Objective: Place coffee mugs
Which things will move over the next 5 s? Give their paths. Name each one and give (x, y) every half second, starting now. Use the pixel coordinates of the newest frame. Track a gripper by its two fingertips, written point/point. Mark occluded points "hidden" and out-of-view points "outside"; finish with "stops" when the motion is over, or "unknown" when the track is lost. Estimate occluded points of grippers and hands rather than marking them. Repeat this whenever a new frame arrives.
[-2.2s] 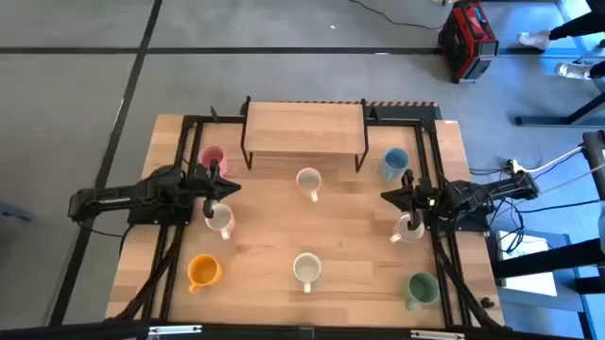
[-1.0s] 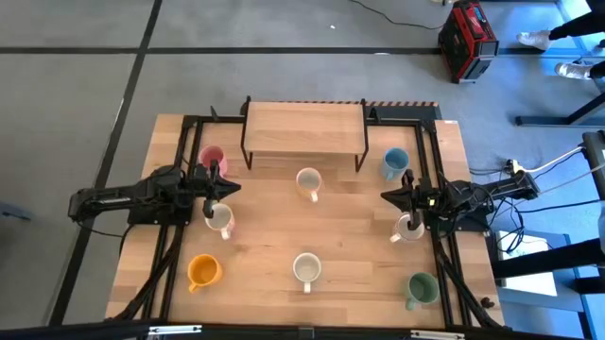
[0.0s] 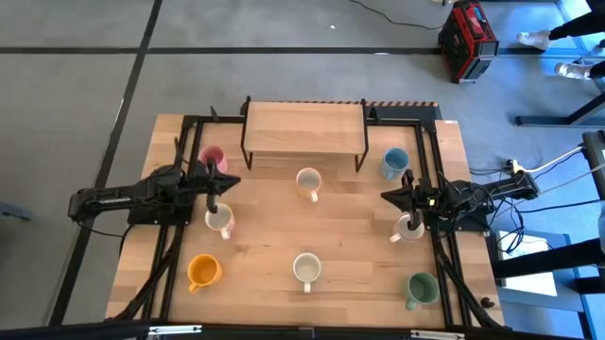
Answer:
robot's left gripper: (240, 178)/(240, 179) (224, 152)/(224, 153) (228, 147)/(228, 147) (271, 153)/(271, 154) (305, 172)/(305, 173) (328, 183)/(328, 183) (331, 204)/(334, 211) (323, 211)/(328, 219) (314, 206)/(321, 214) (312, 200)/(319, 206) (315, 197)/(322, 203)

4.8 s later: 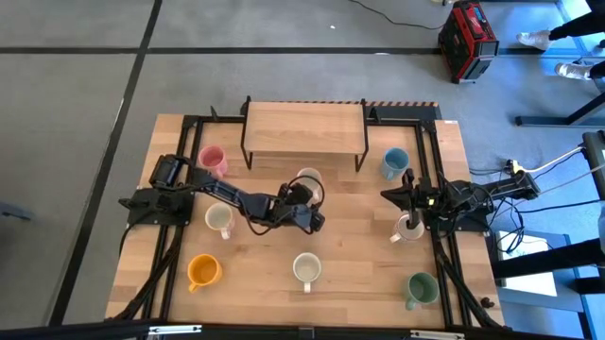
white mug with yellow pattern: (309, 183) (309, 180) (306, 180) (308, 184) (313, 184) (297, 158) (267, 124) (263, 106) (263, 97) stops
robot's left gripper: (314, 196)/(321, 203) (317, 192)/(324, 198) (320, 194)/(321, 195) (324, 203)/(325, 203) (326, 200)/(326, 201) (307, 177)/(307, 178) (273, 142)/(273, 143) (267, 121)/(267, 122) (268, 115)/(268, 116) stops
robot's right gripper: (381, 194)/(381, 194) (381, 194)/(381, 194) (381, 194)/(381, 194) (381, 194)/(381, 194) (381, 194)/(381, 194) (387, 180)/(387, 180) (391, 168)/(391, 168) (392, 166)/(392, 165) stops

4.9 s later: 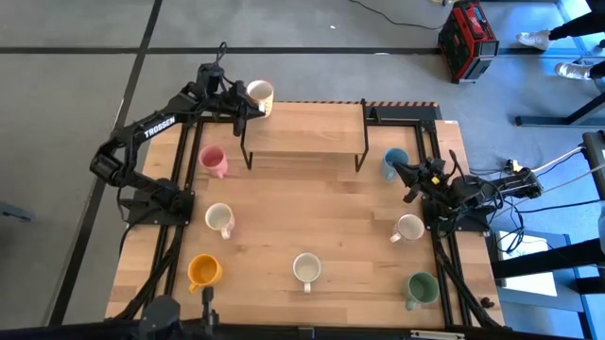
robot's left gripper: (265, 113)/(265, 113) (264, 112)/(264, 112) (264, 113)/(264, 114) (263, 112)/(263, 115) (255, 108)/(256, 113) (247, 109)/(249, 114) (250, 115)/(253, 122) (267, 151)/(267, 160) (277, 172)/(277, 182) (292, 217)/(291, 229) (293, 271)/(292, 283)
robot's right gripper: (393, 164)/(394, 163) (393, 163)/(394, 163) (393, 164)/(394, 163) (393, 164)/(393, 163) (393, 165)/(393, 164) (392, 165)/(392, 165) (391, 167)/(392, 167) (389, 171)/(389, 171) (386, 181)/(386, 181) (385, 190)/(385, 190) (384, 192)/(384, 192)

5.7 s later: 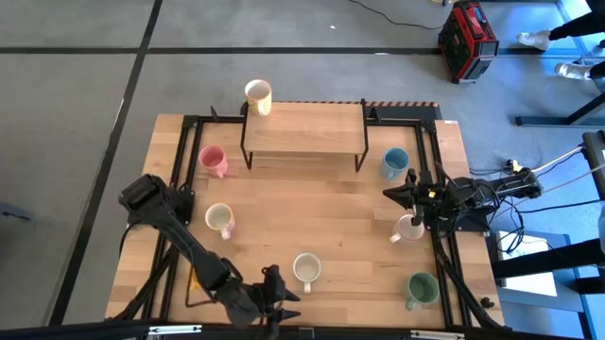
white mug with dark pattern: (307, 270) (307, 270) (307, 270) (309, 259) (310, 254) (309, 228) (308, 166) (305, 121) stops
robot's left gripper: (299, 301)/(300, 314) (301, 295)/(303, 307) (306, 285)/(309, 296) (314, 273)/(318, 283) (319, 269)/(320, 270) (330, 264)/(330, 265) (323, 189)/(323, 190) (314, 140)/(314, 141) stops
robot's right gripper: (384, 193)/(384, 193) (384, 194)/(384, 193) (383, 197)/(383, 197) (383, 197)/(383, 197) (383, 197)/(383, 197) (383, 197)/(383, 197) (386, 181)/(386, 181) (389, 171)/(389, 171) stops

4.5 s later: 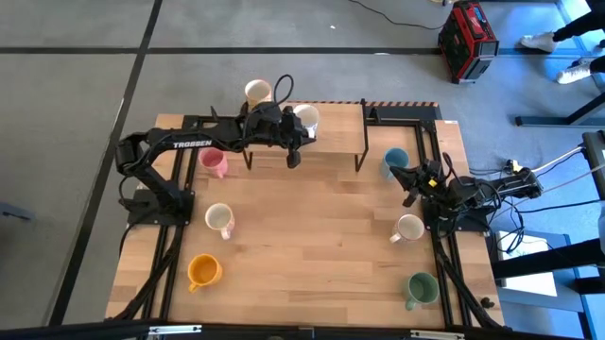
white mug with dark pattern: (305, 121) (304, 123) (302, 122) (302, 122) (302, 122) (302, 122) (302, 123) (302, 123) (300, 121) (294, 116) (290, 110)
robot's left gripper: (315, 139)/(315, 140) (314, 138)/(314, 141) (309, 137)/(311, 143) (300, 139)/(302, 146) (277, 128)/(279, 135) (251, 123)/(253, 130) stops
robot's right gripper: (391, 168)/(391, 168) (391, 168)/(391, 168) (390, 169)/(390, 168) (384, 176)/(387, 169) (359, 175)/(363, 166) (327, 150)/(330, 142) (308, 142)/(310, 134) (304, 143)/(306, 134) (300, 141)/(300, 140) (297, 138)/(297, 138) (282, 125)/(282, 125)

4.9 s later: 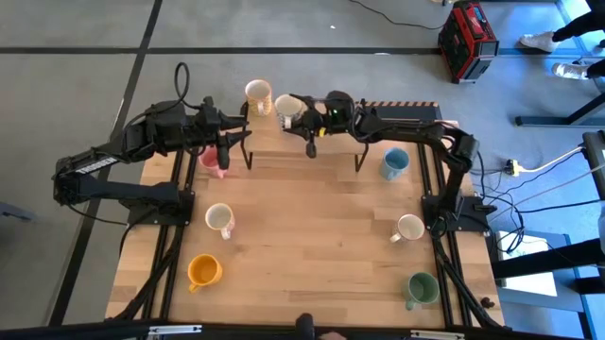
white mug with dark pattern: (289, 111) (291, 102) (290, 98) stops
robot's right gripper: (284, 128)/(284, 128) (286, 118)/(286, 118) (284, 115)/(284, 115) (282, 114)/(282, 114) (281, 116)/(281, 112) (282, 118)/(283, 110) (288, 117)/(289, 110) (300, 117)/(301, 110) (335, 133)/(337, 126) (368, 151)/(371, 145) (385, 178)/(392, 177)

